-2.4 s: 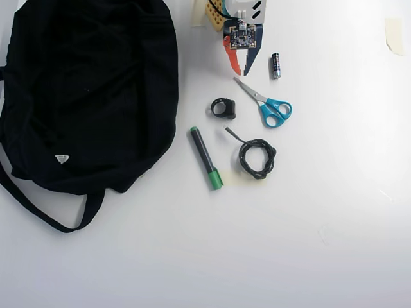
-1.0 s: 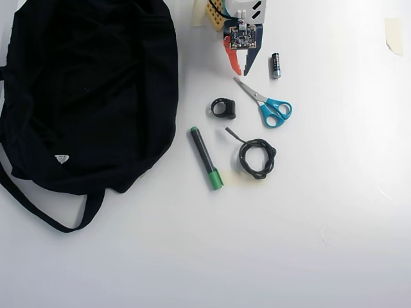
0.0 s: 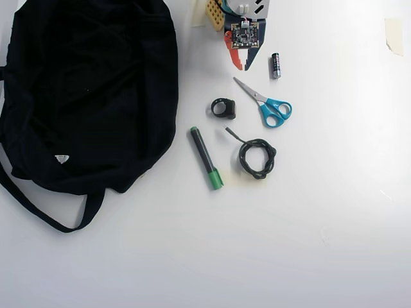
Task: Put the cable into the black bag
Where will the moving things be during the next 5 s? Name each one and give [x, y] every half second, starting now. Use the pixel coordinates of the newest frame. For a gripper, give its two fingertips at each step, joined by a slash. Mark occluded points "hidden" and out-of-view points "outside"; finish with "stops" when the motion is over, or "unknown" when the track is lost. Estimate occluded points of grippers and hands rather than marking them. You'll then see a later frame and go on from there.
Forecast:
gripper: [246, 72]/[246, 72] [259, 93]/[259, 93] [277, 128]/[277, 128] [268, 164]/[268, 164] [260, 167]/[260, 167] [242, 167]/[242, 167] [261, 148]/[261, 148] [262, 116]/[262, 116] [264, 102]/[264, 102] [264, 108]/[262, 110] [262, 124]/[246, 137]

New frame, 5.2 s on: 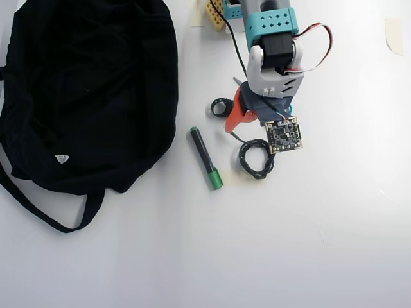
coiled black cable: [256, 157] [256, 157] [256, 157] [256, 157] [256, 157] [256, 157] [261, 155] [266, 153] [270, 140] [266, 120] [225, 99]
gripper: [262, 130]/[245, 143] [258, 147]/[241, 158] [256, 154]/[240, 165] [255, 158]/[239, 168] [252, 158]/[236, 168] [251, 158]/[241, 165] [251, 158]/[250, 159] [255, 160]/[254, 160] [261, 149]/[261, 149] [257, 122]/[257, 123] [216, 101]/[216, 101]

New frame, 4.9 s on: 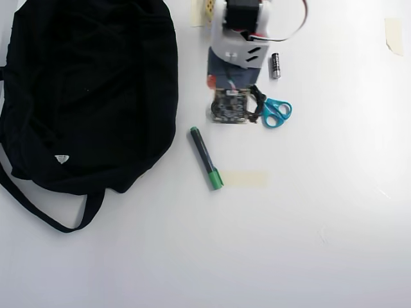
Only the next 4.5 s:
coiled black cable: [245, 103] [143, 82] [99, 60] [92, 55] stops
gripper: [235, 103]/[234, 103] [146, 88]/[146, 88] [84, 47]/[81, 45] [155, 87]/[130, 81] [246, 74]/[246, 74] [246, 76]/[246, 76] [240, 73]/[240, 73] stops

